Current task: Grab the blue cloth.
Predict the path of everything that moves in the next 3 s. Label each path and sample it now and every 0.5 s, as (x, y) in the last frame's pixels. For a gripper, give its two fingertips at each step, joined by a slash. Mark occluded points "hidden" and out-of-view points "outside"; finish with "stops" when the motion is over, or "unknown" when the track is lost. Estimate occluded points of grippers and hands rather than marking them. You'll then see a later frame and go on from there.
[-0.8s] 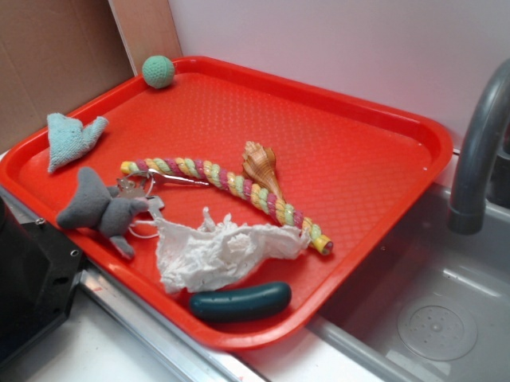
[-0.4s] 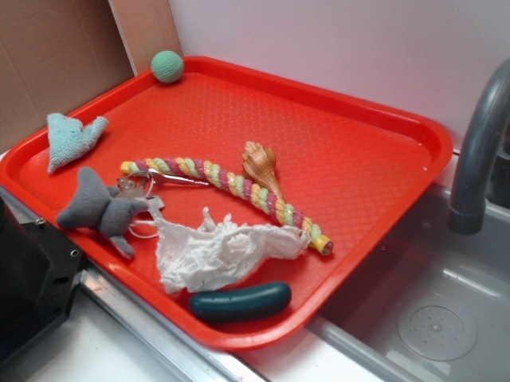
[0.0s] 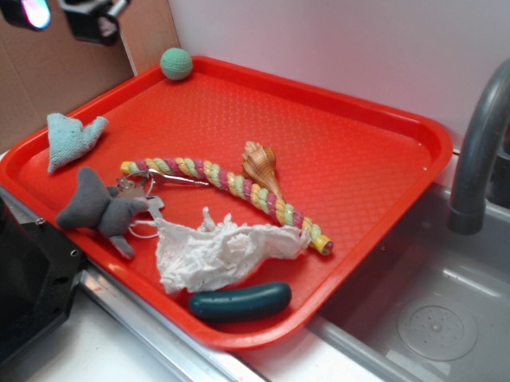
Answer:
light blue cloth: (73, 139) (73, 141) (73, 143) (86, 136) (92, 127) (81, 100) (94, 33)
robot's right gripper: (39, 34)/(96, 45) (29, 111)/(85, 101) (37, 155)/(93, 139) (76, 150)/(130, 139) (81, 141)/(116, 135) (65, 76)/(81, 73) outside

